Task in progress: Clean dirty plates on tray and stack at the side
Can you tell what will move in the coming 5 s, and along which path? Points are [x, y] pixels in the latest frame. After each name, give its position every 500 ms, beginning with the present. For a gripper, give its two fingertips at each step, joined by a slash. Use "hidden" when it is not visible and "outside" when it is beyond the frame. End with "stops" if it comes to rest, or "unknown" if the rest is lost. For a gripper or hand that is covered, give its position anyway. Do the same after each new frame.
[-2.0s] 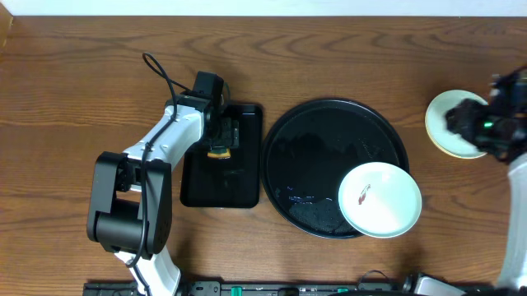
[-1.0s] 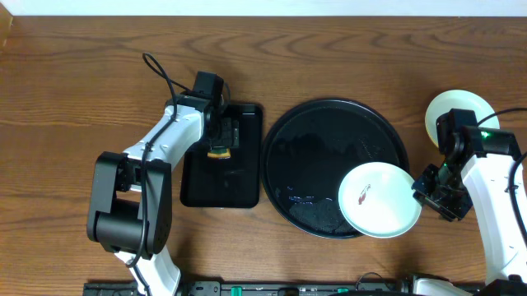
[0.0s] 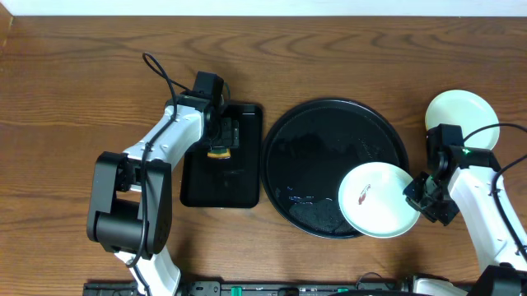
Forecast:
pale green plate with red stain: [380, 200] [382, 201] [371, 174] [360, 147] [333, 143] stops
robot's left gripper: [202, 143]/[232, 141] [202, 143]/[232, 141] [202, 143]/[232, 141] [202, 143]/[232, 141] [202, 143]/[232, 141] [202, 143]/[232, 141] [201, 145]/[232, 143] [202, 143]/[232, 142] [202, 140]/[233, 138] [205, 137]/[233, 136] [212, 134]/[228, 133]
robot's right gripper: [420, 210]/[425, 214] [416, 218]/[421, 223] [414, 217]/[414, 217] [398, 159]/[398, 159] [370, 143]/[370, 143] [360, 144]/[373, 144] [363, 143]/[373, 143] [365, 148]/[372, 148] stops

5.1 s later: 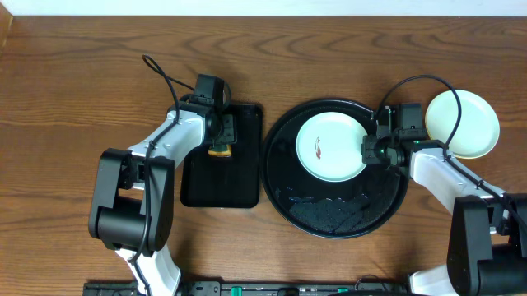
robot's left gripper: [209, 136]/[231, 134] [205, 146]/[229, 145] [206, 145]/[228, 144] [206, 144]/[228, 143] [208, 140]/[227, 140] [206, 139]/[226, 138] [206, 143]/[225, 142] [215, 142]/[217, 142] [208, 141]/[225, 140] [213, 142]/[220, 141] [210, 135]/[212, 135]

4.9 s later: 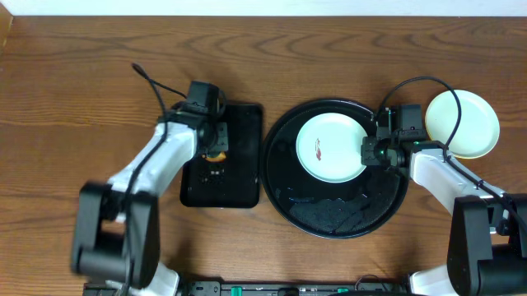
yellow sponge: [216, 150] [212, 133] [214, 130] [214, 129] [209, 122] [214, 117] [257, 109] [306, 136] [314, 145] stops
robot's left gripper: [212, 142]/[213, 142] [206, 128]/[208, 128] [210, 124]/[212, 124] [208, 123]/[210, 123] [205, 118]/[207, 118] [210, 110]/[212, 110] [261, 105]/[262, 106] [314, 144]/[316, 145] [309, 135]/[317, 139] stops

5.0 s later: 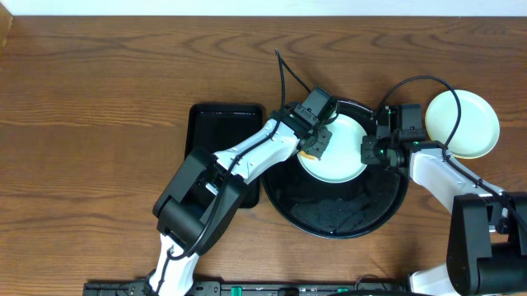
yellow sponge: [314, 146] [314, 145] [314, 144] [313, 135] [312, 119] [311, 103] [291, 107] [254, 129] [217, 151] stops
robot's left gripper: [309, 134]/[318, 139] [308, 136]/[316, 139] [309, 136]/[315, 139] [313, 142]/[314, 143] [325, 153]/[327, 154] [333, 136]/[334, 136] [254, 102]/[255, 102] [214, 140]/[217, 140] [198, 143]/[226, 142] stops

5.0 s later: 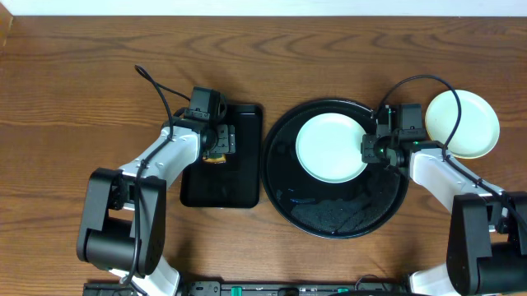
pale green plate with red stain: [332, 147] [332, 147] [332, 147] [333, 144] [341, 131] [336, 115] [335, 109] [339, 113] [357, 117] [439, 118] [485, 117]
robot's right gripper: [363, 145]/[371, 145] [362, 145]/[373, 146] [363, 146]/[371, 146] [367, 142]/[367, 142] [383, 116]/[383, 116] [363, 108]/[363, 108] [354, 109]/[354, 109] [359, 110]/[359, 110] [392, 107]/[392, 107] [517, 127]/[517, 127] [517, 139]/[517, 139]

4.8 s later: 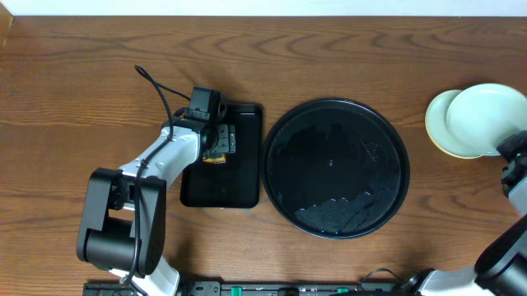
pale green plate with red stain: [488, 119] [479, 114] [463, 120] [456, 120] stops
robot's right gripper: [525, 142]/[525, 142] [513, 134]/[513, 134] [475, 120]/[498, 145] [424, 128]/[456, 146] [390, 126]/[429, 129] [372, 128]/[410, 128] [376, 129]/[416, 128] [414, 68]/[474, 59] [407, 151]/[465, 148] [390, 164]/[438, 161] [384, 170]/[431, 166]

